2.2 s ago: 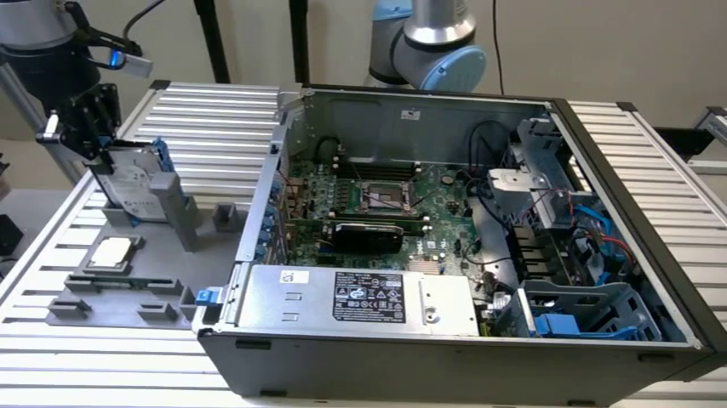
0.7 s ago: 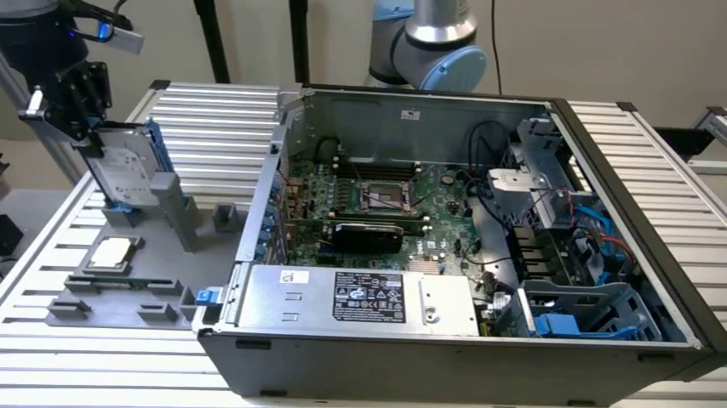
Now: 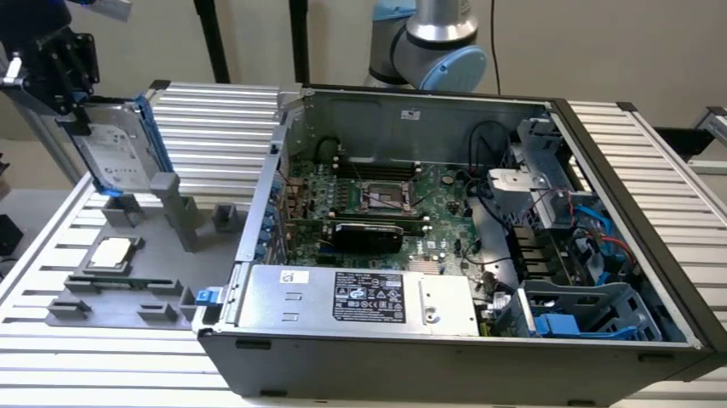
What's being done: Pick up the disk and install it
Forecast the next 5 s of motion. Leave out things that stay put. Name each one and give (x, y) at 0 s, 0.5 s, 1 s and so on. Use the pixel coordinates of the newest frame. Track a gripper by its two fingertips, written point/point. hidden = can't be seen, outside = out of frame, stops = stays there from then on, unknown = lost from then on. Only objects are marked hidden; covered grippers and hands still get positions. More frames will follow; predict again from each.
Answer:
hard disk in blue caddy: (120, 146) (117, 133) (120, 121) (132, 111) (145, 101) (157, 91) (172, 80) (188, 69) (205, 58) (223, 56) (242, 57)
gripper: (89, 130)/(89, 130) (82, 115)/(82, 115) (87, 102)/(87, 102) (99, 88)/(99, 88) (114, 77)/(114, 77) (130, 66)/(130, 66) (146, 53)/(146, 53) (163, 38)/(163, 38) (181, 26)/(181, 26) (202, 20)/(202, 20) (223, 23)/(223, 23)

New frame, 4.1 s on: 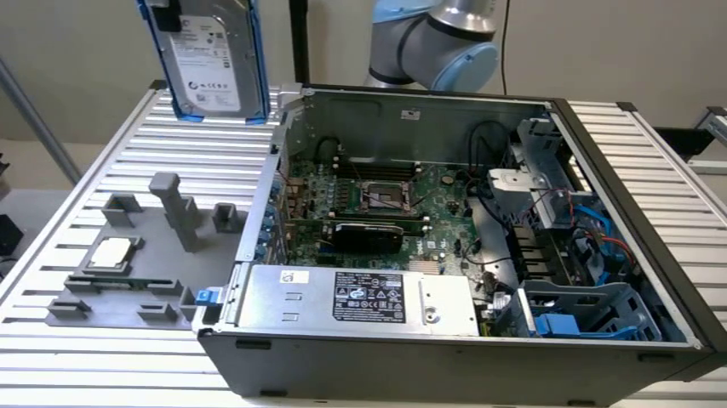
hard disk in blue caddy: (208, 56) (227, 57) (246, 58) (265, 59) (283, 64) (300, 70) (316, 76) (339, 82) (363, 88) (387, 94) (412, 100)
gripper: (185, 24)/(185, 24) (206, 20)/(206, 20) (228, 24)/(228, 24) (247, 28)/(247, 28) (264, 34)/(264, 34) (276, 41)/(276, 41) (292, 48)/(292, 48) (314, 55)/(314, 55) (339, 61)/(339, 61) (364, 66)/(364, 66) (389, 71)/(389, 71)

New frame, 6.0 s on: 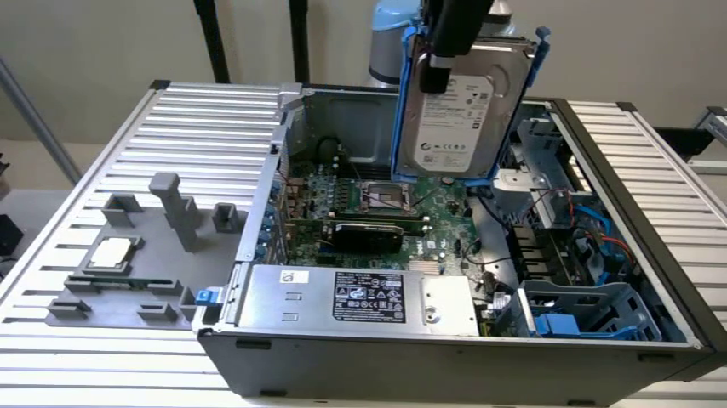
hard disk in blue caddy: (462, 111) (488, 118) (513, 126) (535, 138) (554, 151) (570, 167) (587, 185) (599, 206) (617, 219) (633, 228) (643, 232)
gripper: (440, 82)/(440, 82) (466, 89)/(466, 89) (492, 97)/(492, 97) (513, 106)/(513, 106) (534, 121)/(534, 121) (549, 138)/(549, 138) (561, 158)/(561, 158) (573, 180)/(573, 180) (596, 197)/(596, 197) (627, 203)/(627, 203) (650, 206)/(650, 206)

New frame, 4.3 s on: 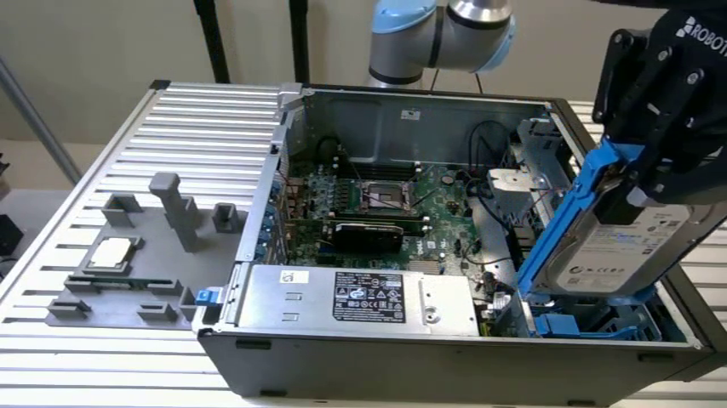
hard disk in blue caddy: (628, 227) (639, 230) (650, 234) (652, 235) (651, 235) (647, 237) (641, 241) (636, 244) (632, 246) (628, 248) (626, 248)
gripper: (615, 201)/(615, 201) (644, 205)/(644, 205) (650, 206)/(650, 206) (650, 207)/(650, 207) (650, 207)/(650, 207) (646, 209)/(646, 209) (639, 214)/(639, 214) (634, 217)/(634, 217) (630, 220)/(630, 220) (626, 221)/(626, 221) (623, 220)/(623, 220)

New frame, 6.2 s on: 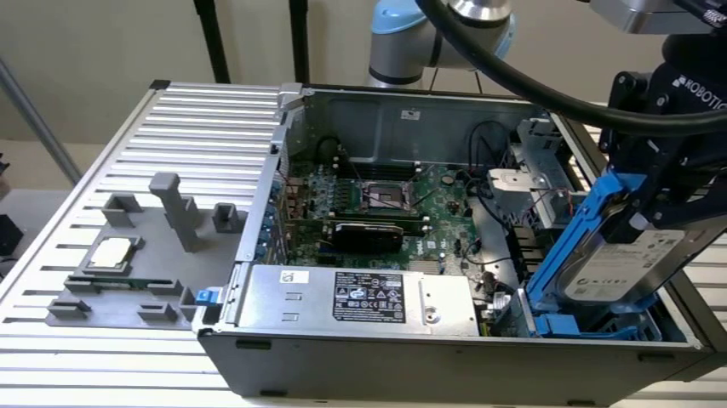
hard disk in blue caddy: (621, 248) (619, 250) (618, 252) (616, 254) (612, 257) (608, 260) (605, 263) (602, 266) (600, 269) (598, 271) (596, 273)
gripper: (621, 221)/(621, 221) (619, 223)/(619, 223) (618, 225)/(618, 225) (616, 228)/(616, 228) (613, 230)/(613, 230) (609, 233)/(609, 233) (606, 236)/(606, 236) (603, 239)/(603, 239) (600, 241)/(600, 241) (598, 244)/(598, 244) (596, 247)/(596, 247)

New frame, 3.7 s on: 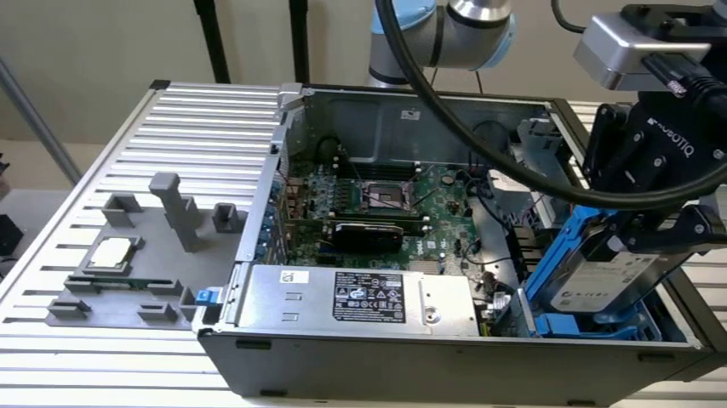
hard disk in blue caddy: (601, 267) (599, 270) (597, 272) (595, 274) (593, 277) (591, 280) (588, 284) (586, 288) (553, 323) stops
gripper: (602, 240)/(602, 240) (599, 242)/(599, 242) (597, 245)/(597, 245) (596, 248)/(596, 248) (593, 251)/(593, 251) (590, 255)/(590, 255) (591, 257)/(591, 257) (586, 238)/(606, 273) (579, 212)/(625, 293) stops

